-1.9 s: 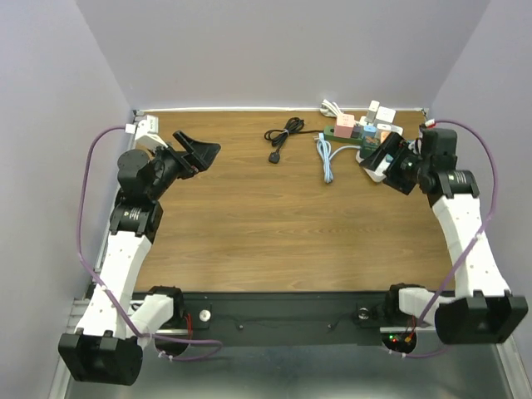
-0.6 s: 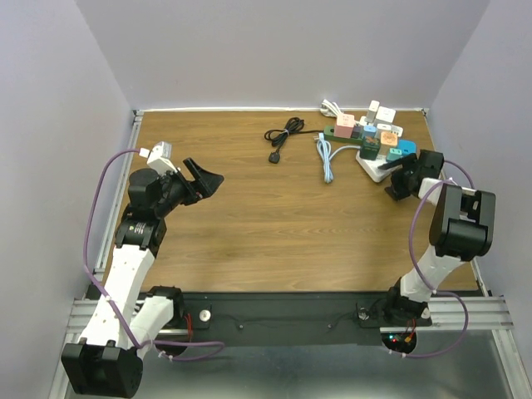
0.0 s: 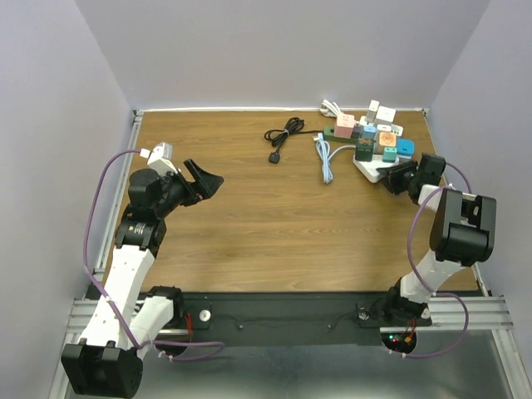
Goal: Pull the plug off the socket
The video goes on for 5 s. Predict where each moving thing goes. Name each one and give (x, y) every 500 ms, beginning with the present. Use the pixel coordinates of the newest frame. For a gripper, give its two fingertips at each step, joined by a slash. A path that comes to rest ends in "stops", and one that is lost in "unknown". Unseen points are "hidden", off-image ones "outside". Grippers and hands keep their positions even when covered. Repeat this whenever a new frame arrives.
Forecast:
white triangular power socket: (374, 166) (352, 205) (302, 222) (269, 217) (258, 226) (259, 226) (262, 225) (263, 225) (261, 226) (258, 228) (254, 227)
dark green cube plug: (364, 150) (339, 187) (287, 209) (253, 209) (243, 213) (244, 213) (245, 212) (246, 212) (245, 213) (242, 214) (240, 213)
small teal plug: (390, 154) (366, 192) (314, 205) (277, 199) (270, 210) (270, 210) (273, 210) (274, 209) (272, 210) (269, 211) (266, 210)
robot's left gripper: (201, 184)/(222, 178) (207, 191)/(227, 185) (234, 203)/(257, 197) (236, 202)/(262, 194) (229, 209)/(255, 200) (232, 212)/(255, 205) (236, 212)/(256, 207) (237, 211)/(257, 207) (238, 211)/(258, 207) (235, 214)/(256, 210) (230, 211)/(251, 208)
robot's right gripper: (379, 172)/(380, 179) (352, 212)/(354, 219) (307, 225)/(312, 231) (278, 219)/(283, 225) (262, 228)/(275, 240) (280, 235)/(298, 246) (283, 230)/(283, 230) (271, 226)/(271, 226) (261, 223)/(261, 223) (261, 220)/(261, 220) (256, 221)/(256, 221)

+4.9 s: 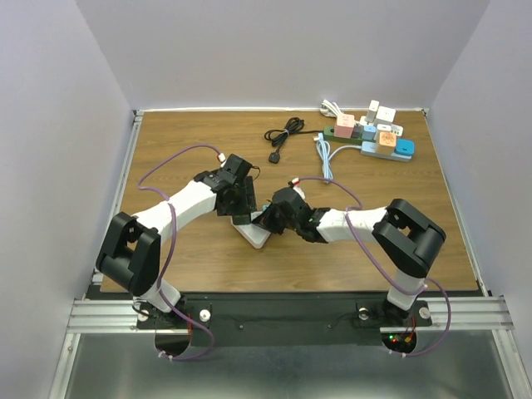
white triangular power socket: (255, 229) (249, 223) (241, 218) (235, 214) (234, 214) (234, 214) (233, 215) (232, 216) (234, 218) (248, 225) (258, 230)
dark green cube plug: (241, 214) (234, 209) (228, 204) (223, 200) (221, 200) (221, 200) (218, 183) (214, 165) (202, 148) (185, 152) (172, 155)
small teal plug: (267, 211) (260, 205) (256, 204) (250, 201) (248, 200) (248, 200) (246, 200) (245, 200) (247, 202) (261, 216) (271, 228)
robot's left gripper: (232, 212)/(253, 209) (224, 208)/(244, 202) (217, 201)/(238, 196) (215, 196)/(235, 194) (212, 196)/(233, 195) (215, 201)/(232, 202) (212, 200)/(232, 201) (224, 175)/(244, 175) (187, 143)/(206, 139) (162, 160)/(179, 154) (163, 159)/(180, 153)
robot's right gripper: (257, 221)/(257, 221) (251, 218)/(251, 218) (250, 216)/(250, 216) (246, 214)/(246, 214) (243, 212)/(243, 212) (242, 212)/(242, 212) (235, 214)/(235, 214) (231, 213)/(231, 213) (242, 218)/(242, 218) (270, 245)/(270, 245) (268, 240)/(268, 240)

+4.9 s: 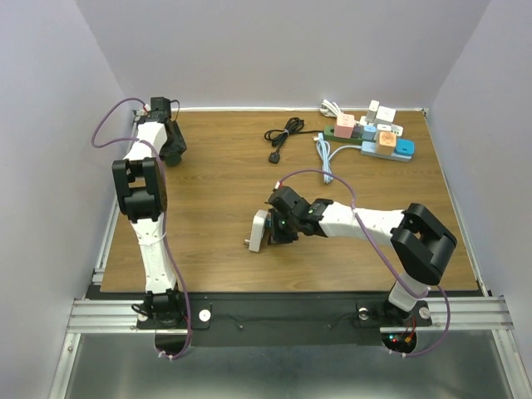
white triangular power socket: (259, 230) (252, 227) (244, 224) (246, 211) (249, 197) (249, 197) (249, 197) (254, 198) (260, 200) stops
dark green cube plug: (172, 155) hidden hidden hidden (165, 140) stops
small teal plug: (272, 228) (270, 229) (269, 231) (264, 213) (260, 195) (260, 195) (260, 195) (266, 198) (272, 202) stops
robot's left gripper: (163, 159)/(180, 153) (157, 155)/(181, 145) (178, 173)/(204, 163) (201, 196)/(226, 189) (207, 195)/(230, 188) (217, 202)/(240, 196) (225, 196)/(247, 192) (239, 195)/(251, 192) (245, 193)/(251, 192) (230, 189)/(246, 185) (233, 211)/(251, 202)
robot's right gripper: (270, 242)/(270, 242) (255, 229)/(255, 229) (249, 226)/(249, 226) (245, 218)/(245, 218) (244, 201)/(244, 201) (250, 186)/(274, 180) (261, 191)/(283, 181) (258, 200)/(275, 192) (263, 203)/(271, 199) (268, 204)/(275, 203) (267, 204)/(275, 206)

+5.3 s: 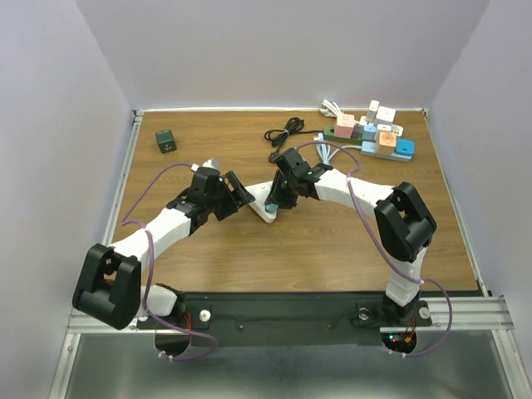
white triangular power socket: (264, 199) (262, 200) (261, 200) (262, 199) (261, 200) (257, 202) (268, 207) (281, 214) stops
small teal plug: (272, 206) (269, 207) (267, 207) (270, 206) (280, 203) (293, 196) (300, 192) (300, 197) (281, 198) (256, 195) (243, 197)
robot's left gripper: (236, 209)/(254, 198) (242, 211)/(258, 201) (247, 201)/(256, 196) (245, 198)/(255, 193) (247, 199)/(256, 194) (239, 204)/(248, 199) (263, 211)/(271, 207) (254, 228)/(274, 219) (235, 210)/(258, 202) (213, 206)/(236, 194) (210, 215)/(233, 203)
robot's right gripper: (265, 203)/(273, 206) (262, 203)/(269, 207) (260, 205)/(267, 209) (263, 202)/(270, 206) (267, 203)/(273, 208) (294, 180)/(300, 185) (294, 188)/(301, 192) (293, 192)/(301, 195) (273, 202)/(280, 204) (236, 194)/(242, 196) (223, 188)/(243, 193)

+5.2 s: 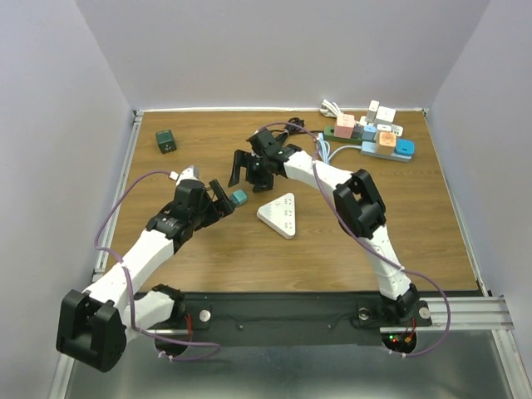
white triangular power socket: (280, 214) (280, 214) (280, 214) (280, 214) (280, 214) (280, 214) (280, 214) (280, 214) (280, 214) (284, 215) (294, 213)
small teal plug: (239, 198) (239, 198) (239, 198) hidden hidden (162, 160) (159, 157) hidden (159, 157) stops
robot's left gripper: (210, 216)/(233, 205) (215, 198)/(240, 191) (226, 196)/(250, 196) (227, 198)/(246, 198) (187, 186)/(205, 181) (152, 165)/(167, 156) (149, 169)/(170, 156) (181, 166)/(198, 158) (259, 192)/(259, 192) (272, 200)/(272, 200) (282, 232)/(282, 232)
robot's right gripper: (230, 184)/(252, 189) (266, 160)/(292, 167) (286, 186)/(312, 194) (290, 190)/(316, 198) (290, 190)/(316, 198) (294, 203)/(321, 210) (296, 205)/(323, 212) (304, 212)/(311, 214) (289, 239)/(289, 239) (286, 246)/(286, 246) (307, 225)/(312, 226)

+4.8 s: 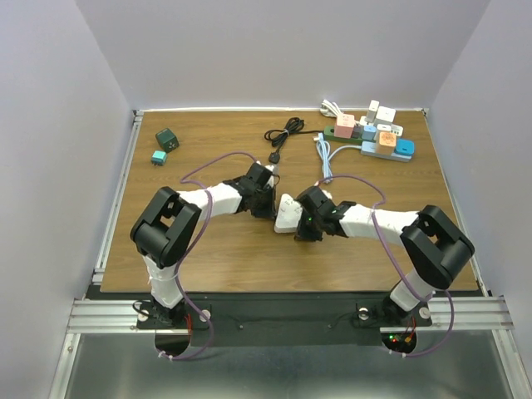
white triangular power socket: (291, 216) (298, 209) (296, 207) (293, 205) (297, 199) (352, 195) (413, 213) hidden (441, 237) stops
light blue bundled cord: (327, 157) (327, 157) (327, 157) (327, 157) (327, 157) (332, 158) (346, 168) stops
robot's left gripper: (276, 218)/(276, 218) (299, 232)/(299, 232) (299, 223)/(299, 223) (259, 203)/(259, 203) (246, 202)/(246, 202) (246, 202)/(246, 202) (249, 203)/(249, 203) (248, 202)/(248, 202) (250, 203)/(250, 203) (249, 203)/(249, 203) (244, 200)/(244, 200)
robot's right gripper: (297, 235)/(297, 235) (309, 218)/(333, 228) (303, 212)/(323, 228) (293, 212)/(309, 231) (291, 202)/(293, 206) (357, 194)/(359, 202) (416, 210)/(417, 219) (409, 213)/(418, 239) (385, 191)/(403, 212) (352, 161)/(378, 166) (346, 166)/(362, 166)

